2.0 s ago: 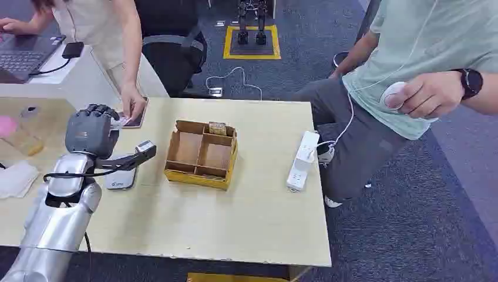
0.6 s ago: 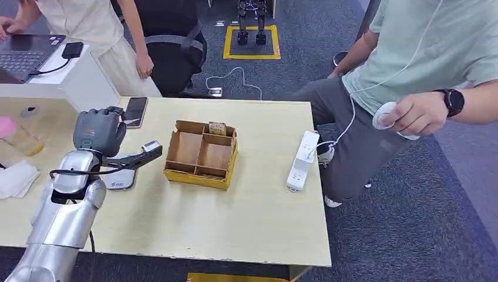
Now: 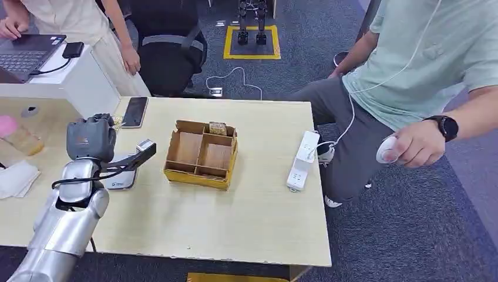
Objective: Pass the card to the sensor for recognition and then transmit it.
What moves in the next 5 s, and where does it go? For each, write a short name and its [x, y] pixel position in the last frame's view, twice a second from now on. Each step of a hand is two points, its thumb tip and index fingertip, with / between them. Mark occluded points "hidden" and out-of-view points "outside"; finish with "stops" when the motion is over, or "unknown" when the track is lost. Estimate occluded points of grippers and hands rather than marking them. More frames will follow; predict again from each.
small white card: [113, 126] hidden hidden hidden hidden [119, 178] [122, 175] [124, 175] [125, 174] [127, 170] [124, 142]
white handheld controller: [393, 151] [391, 165] [391, 168] [391, 166] [385, 168] [380, 170] [377, 171] [378, 171] [389, 141] [380, 94] [361, 60]
grey robot hand: [112, 129]/[111, 121] [111, 136]/[109, 127] [97, 157]/[97, 149] [103, 169]/[103, 160] [108, 172]/[108, 163] [113, 175]/[113, 166] [117, 179]/[119, 172] [122, 181]/[124, 174] [124, 181]/[125, 174] [126, 175]/[126, 168] [123, 145]/[122, 134]
seated person's right-side hand with watch: [391, 143]/[385, 158] [388, 157]/[384, 173] [388, 159]/[385, 176] [387, 157]/[384, 173] [382, 159]/[377, 175] [377, 161]/[371, 177] [375, 164]/[370, 178] [376, 164]/[370, 178] [387, 132]/[379, 148] [374, 84]/[367, 98] [357, 49]/[350, 63]
standing person's right-side hand: [128, 70]/[133, 74] [128, 72]/[133, 76] [133, 71]/[138, 75] [135, 71]/[141, 75] [136, 71]/[141, 76] [136, 72]/[142, 76] [136, 72]/[142, 76] [138, 72]/[143, 76] [138, 73]/[144, 78] [139, 74]/[144, 78] [135, 78]/[140, 84]

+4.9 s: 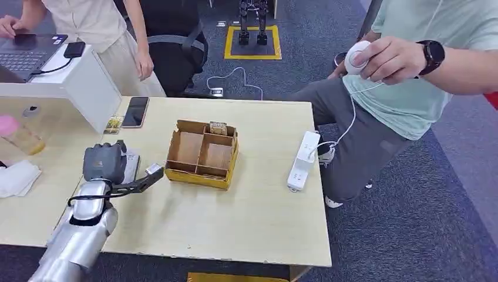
small white card: [123, 155] [126, 90] [117, 60] [118, 49] [132, 74] [140, 95] [139, 99] stops
white handheld controller: [364, 60] [351, 58] [353, 62] [355, 65] [376, 59] [396, 58] [405, 66] [418, 72] [421, 68] [412, 63] [399, 60]
grey robot hand: [123, 157]/[122, 146] [121, 93]/[120, 82] [110, 65]/[108, 53] [109, 65]/[105, 38] [127, 84]/[128, 39] [122, 104]/[137, 54] [94, 119]/[125, 72] [82, 154]/[114, 108] [87, 194]/[119, 149] [126, 207]/[156, 164] [186, 205]/[209, 163]
seated person's right-side hand with watch: [360, 50]/[352, 64] [348, 47]/[342, 62] [350, 51]/[343, 63] [353, 53]/[345, 66] [371, 49]/[361, 62] [389, 51]/[378, 64] [399, 60]/[389, 74] [412, 66]/[403, 79] [415, 60]/[404, 72] [406, 54]/[395, 66] [393, 51]/[383, 62]
standing person's right-side hand: [139, 76]/[142, 80] [119, 86]/[128, 97] [115, 58]/[119, 66] [121, 46]/[121, 54] [133, 67]/[136, 72] [139, 86]/[144, 88] [138, 91]/[144, 93] [140, 86]/[145, 89] [137, 79]/[142, 82] [133, 76]/[139, 80] [133, 76]/[138, 80]

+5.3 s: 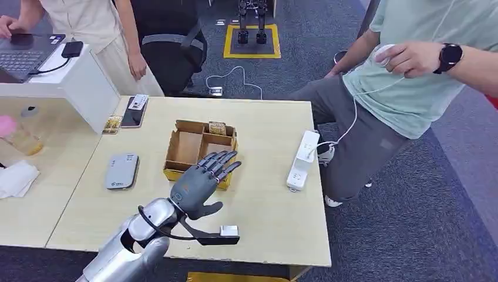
white handheld controller: [391, 58] [387, 71] [383, 84] [382, 91] [383, 92] [383, 96] [384, 98] [386, 97] [388, 94] stops
grey robot hand: [222, 204]/[240, 163] [207, 191]/[221, 150] [191, 178]/[201, 137] [184, 175]/[195, 134] [183, 179]/[197, 139] [181, 181]/[197, 141] [177, 183]/[195, 144] [174, 185]/[193, 146] [174, 185]/[192, 147] [170, 181]/[190, 145] [164, 174]/[184, 138]
seated person's right-side hand with watch: [386, 49]/[376, 60] [383, 63]/[374, 75] [381, 76]/[372, 89] [380, 83]/[372, 96] [380, 84]/[372, 98] [381, 88]/[373, 101] [382, 91]/[374, 105] [384, 89]/[376, 103] [386, 86]/[379, 101] stops

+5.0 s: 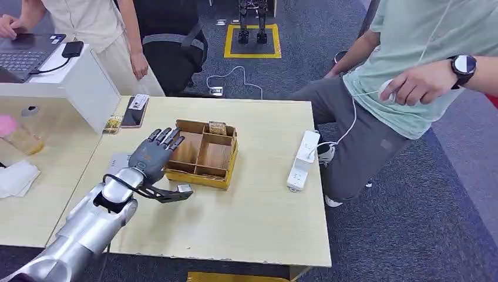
white handheld controller: [391, 92] [396, 94] [399, 98] [400, 100] [397, 94] [388, 86] [381, 82] [373, 76] [373, 81] [373, 85] [375, 86]
grey robot hand: [164, 174]/[184, 138] [162, 174]/[182, 138] [150, 174]/[171, 139] [134, 176]/[157, 140] [123, 178]/[148, 142] [129, 177]/[154, 141] [148, 175]/[173, 140] [149, 167]/[178, 133] [161, 172]/[190, 140] [168, 175]/[197, 143] [167, 176]/[196, 144]
seated person's right-side hand with watch: [389, 84]/[381, 99] [393, 86]/[387, 101] [396, 90]/[389, 106] [397, 92]/[391, 108] [393, 86]/[387, 102] [385, 78]/[378, 92] [378, 73]/[370, 88] [371, 68]/[362, 82] [370, 73]/[362, 88] [370, 77]/[363, 91] [372, 78]/[364, 92]

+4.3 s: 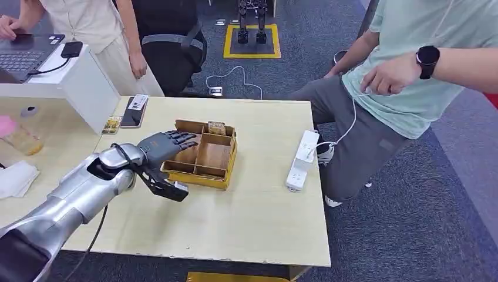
white handheld controller: [373, 84] [374, 85] [375, 86] [376, 87] [372, 85] [374, 86] [376, 85] [384, 80] [391, 76] [400, 77] [411, 81]
grey robot hand: [168, 175]/[198, 143] [167, 176]/[196, 144] [166, 176]/[195, 144] [165, 176]/[193, 144] [162, 178]/[189, 146] [169, 178]/[197, 146] [167, 178]/[195, 146] [165, 171]/[191, 137] [162, 164]/[187, 129] [155, 157]/[178, 122] [142, 152]/[165, 116]
seated person's right-side hand with watch: [370, 76]/[362, 91] [371, 77]/[364, 92] [373, 78]/[365, 93] [373, 78]/[366, 93] [369, 76]/[361, 91] [371, 78]/[364, 93] [373, 76]/[366, 92] [381, 71]/[373, 86] [388, 67]/[380, 82] [396, 69]/[388, 85] [408, 74]/[399, 90]

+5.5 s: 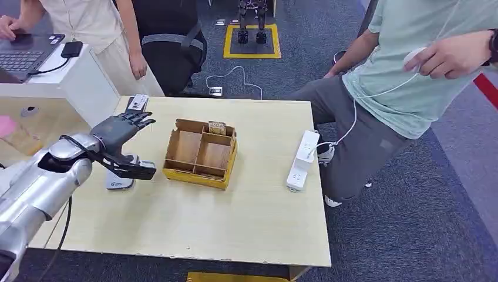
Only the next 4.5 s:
white handheld controller: [419, 61] [414, 58] [406, 62] [405, 67] [404, 69] [402, 75] [402, 82] stops
grey robot hand: [133, 158]/[155, 121] [149, 171]/[169, 129] [171, 178]/[191, 136] [177, 178]/[199, 140] [182, 182]/[204, 148] [179, 183]/[203, 148] [178, 180]/[201, 149] [177, 179]/[196, 159] [176, 178]/[191, 169] [175, 177]/[188, 175]
seated person's right-side hand with watch: [416, 55]/[405, 68] [411, 50]/[401, 64] [404, 55]/[395, 69] [402, 59]/[394, 73] [402, 62]/[393, 76] [399, 67]/[391, 81] [399, 74]/[391, 88] [399, 74]/[393, 88] stops

